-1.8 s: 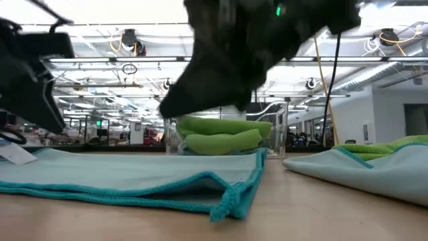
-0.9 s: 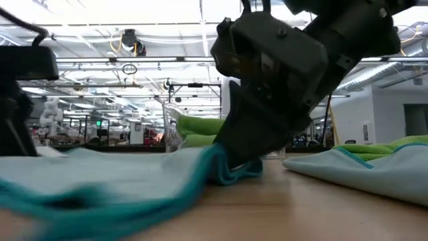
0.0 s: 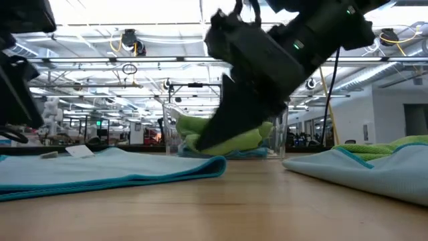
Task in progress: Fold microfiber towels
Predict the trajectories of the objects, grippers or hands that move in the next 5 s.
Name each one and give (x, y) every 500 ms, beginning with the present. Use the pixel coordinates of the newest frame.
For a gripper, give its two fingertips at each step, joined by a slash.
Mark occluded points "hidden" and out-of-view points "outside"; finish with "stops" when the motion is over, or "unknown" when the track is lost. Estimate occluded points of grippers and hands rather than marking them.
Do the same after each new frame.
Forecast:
robot's left gripper: (39, 128)/(23, 125) (28, 172)/(14, 180) (12, 122)/outside outside outside outside outside outside outside outside outside
robot's right gripper: (195, 151)/(196, 151) (197, 184)/(198, 184) (171, 130)/(172, 132) (178, 132)/(179, 133) (177, 131)/(178, 132) (172, 125)/(173, 126) (119, 52)/(124, 60) outside/(30, 97) outside/(1, 105) outside outside

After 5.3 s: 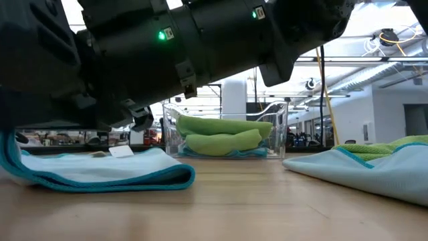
robot's right gripper: outside outside outside outside (81, 127)/(99, 124) (191, 148)/(183, 143) (193, 153)/(179, 141) (192, 156)/(172, 144) (179, 199)/(159, 181) (188, 228)/(173, 214) (180, 199)/(179, 198)

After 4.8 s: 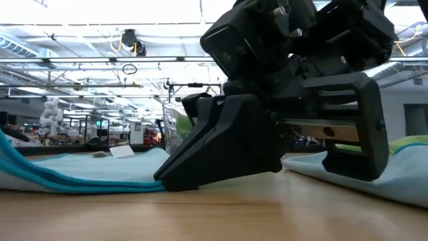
light blue towel with teal trim: (86, 171) (94, 160) (102, 148) (110, 137) (112, 148) (103, 137) (104, 145) (106, 159) (107, 166) (110, 173) (110, 174)
robot's left gripper: outside outside outside outside (25, 115)/(24, 115) outside (4, 110)/(4, 110) (18, 135)/(17, 134) (25, 134)/(19, 133) (82, 73)/(78, 67) (40, 171)/(37, 172)
robot's right gripper: (180, 222)/(178, 221) (181, 49)/(181, 49) outside (179, 82)/(179, 82) (185, 107)/(185, 107) (179, 95)/(179, 95) (176, 114)/(176, 114) (176, 118)/(177, 118) (177, 118)/(181, 119) (165, 91)/(168, 95) (141, 151)/(141, 151)

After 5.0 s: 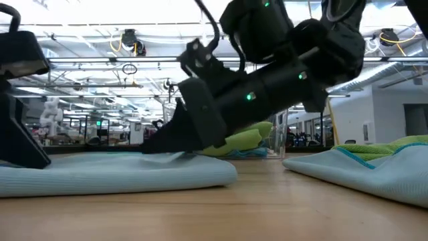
light blue towel with teal trim: (110, 174) (107, 173) (107, 175) (99, 170) (92, 168) stops
robot's left gripper: (40, 171)/(37, 172) (36, 108)/(34, 108) outside (34, 167)/(33, 168) (50, 64)/(46, 60) (76, 114)/(34, 113) outside outside outside outside outside
robot's right gripper: (141, 151)/(141, 151) (140, 108)/(140, 108) (147, 160)/(147, 160) (158, 103)/(158, 103) (196, 136)/(197, 136) (203, 148)/(203, 148) (178, 92)/(180, 96) (155, 124)/(162, 125) (154, 125)/(161, 126) (163, 128)/(169, 123) (155, 151)/(157, 139)

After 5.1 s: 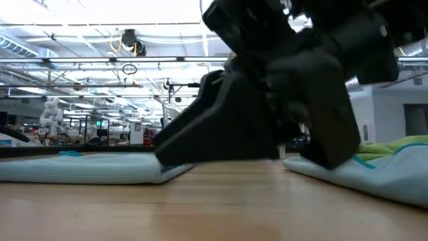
light blue towel with teal trim: (94, 168) (94, 169) (89, 172) (87, 161) (90, 139) (90, 146) (94, 162) (94, 163) (95, 163) (95, 163) (90, 166)
robot's left gripper: outside outside outside outside outside outside outside outside outside (12, 92)/outside outside
robot's right gripper: (153, 163)/(154, 148) (139, 193)/(144, 177) (141, 196)/(142, 195) (141, 143)/(141, 144) (139, 101)/(139, 103) (147, 122)/(148, 123) (160, 145)/(160, 145) (159, 141)/(160, 141) (164, 135)/(175, 133) (143, 117)/(148, 119) (144, 158)/(145, 158)

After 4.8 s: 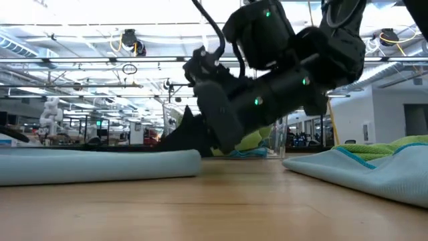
light blue towel with teal trim: (95, 167) (84, 165) (84, 165) (84, 165) (83, 164) (80, 147) (84, 137) (88, 135) (90, 138) stops
robot's left gripper: outside outside (57, 67)/(30, 56) (74, 151)/(40, 181) (60, 179)/(39, 199) (76, 139)/(75, 140) (81, 117)/(80, 117) (91, 114)/(89, 114) (97, 112)/(89, 114) (114, 125)/(104, 132) (93, 143)/(88, 151)
robot's right gripper: (147, 161)/(147, 161) (144, 103)/(146, 105) (177, 149)/(179, 148) (186, 160)/(187, 158) (188, 162)/(189, 160) (153, 115)/(158, 116) (127, 105)/(145, 102) (108, 136)/(125, 130) (120, 141)/(122, 141) (123, 148)/(123, 148) (122, 150)/(123, 150)

